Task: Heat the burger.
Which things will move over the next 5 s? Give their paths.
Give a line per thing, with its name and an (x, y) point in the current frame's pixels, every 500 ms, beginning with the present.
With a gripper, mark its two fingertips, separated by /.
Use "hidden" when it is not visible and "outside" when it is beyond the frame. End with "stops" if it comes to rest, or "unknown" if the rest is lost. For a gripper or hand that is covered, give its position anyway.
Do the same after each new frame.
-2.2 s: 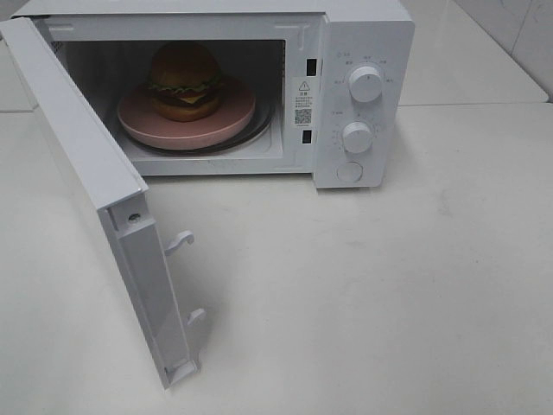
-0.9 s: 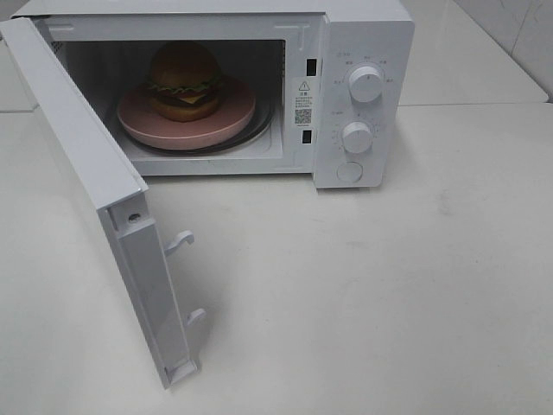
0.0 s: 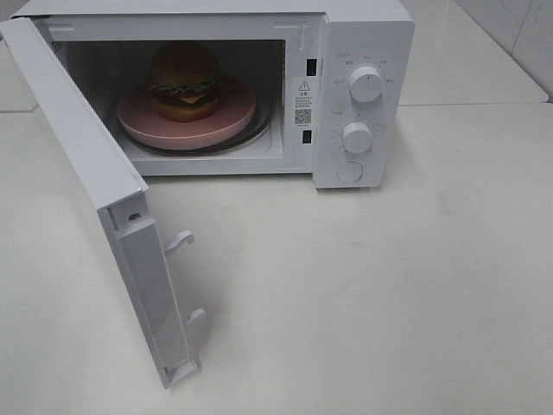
white microwave door: (94, 187) (94, 187) (94, 187) (94, 187) (94, 187) (94, 187) (117, 175) (153, 148) (171, 121) (175, 110) (175, 106)
left gripper: outside outside outside outside outside (40, 138)/(44, 144) (67, 129)/(72, 135) (122, 117)/(127, 121) (172, 92)/(177, 96) (210, 91)/(216, 93) (244, 99)/(250, 102)

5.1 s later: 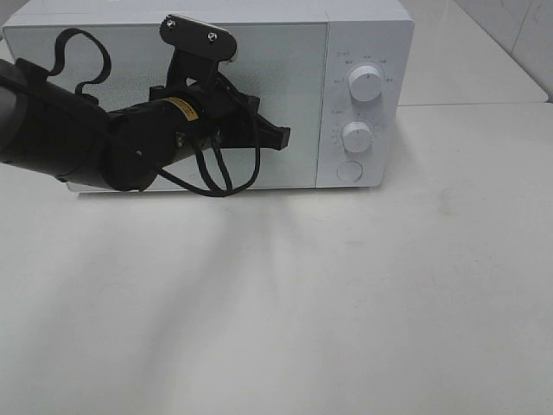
left gripper: (251, 101)/(257, 104) (247, 105)/(254, 108) (238, 132)/(253, 138) (194, 213)/(237, 229) (60, 221)/(138, 244) outside outside outside outside outside outside

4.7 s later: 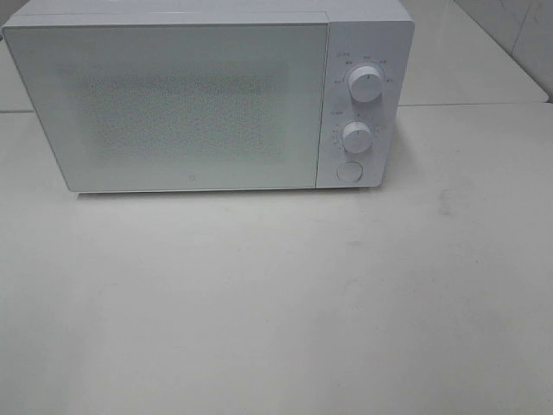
right gripper: outside outside outside outside outside outside (522, 77)/(551, 65) (460, 71)/(524, 59) (401, 75)/(475, 66) (368, 112)/(437, 112) (353, 125)/(417, 126)

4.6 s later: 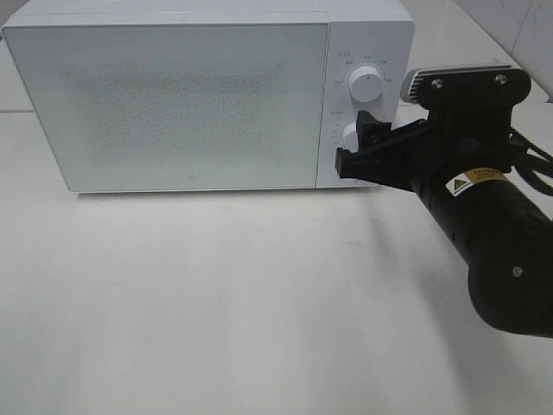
right gripper: (362, 121)/(430, 123) (351, 126)/(413, 127) (339, 131)/(396, 131) (334, 134)/(385, 134) (338, 135)/(379, 135) (341, 136)/(374, 136) (342, 137)/(372, 137) (342, 136)/(372, 137) (343, 133)/(371, 141) (347, 129)/(368, 146) (353, 124)/(363, 150)

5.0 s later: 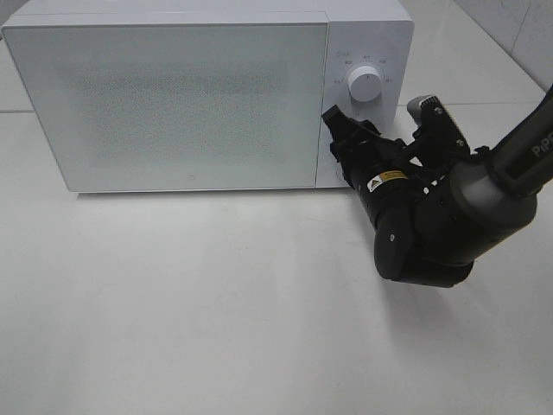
right gripper: (353, 124)/(363, 150) (354, 124)/(360, 151) (356, 123)/(357, 152) (358, 123)/(354, 152) (361, 123)/(351, 152) (362, 123)/(350, 152) (361, 123)/(350, 154) (365, 120)/(345, 188) (361, 126)/(352, 193) (373, 127)/(378, 189) (356, 147)/(375, 155)

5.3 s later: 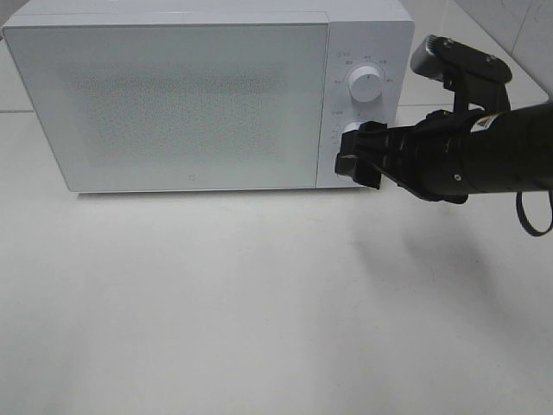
right gripper: (340, 163)/(367, 130) (402, 194)/(414, 143) (459, 205)/(481, 158) (515, 210)/(551, 173) outside outside outside outside outside outside outside

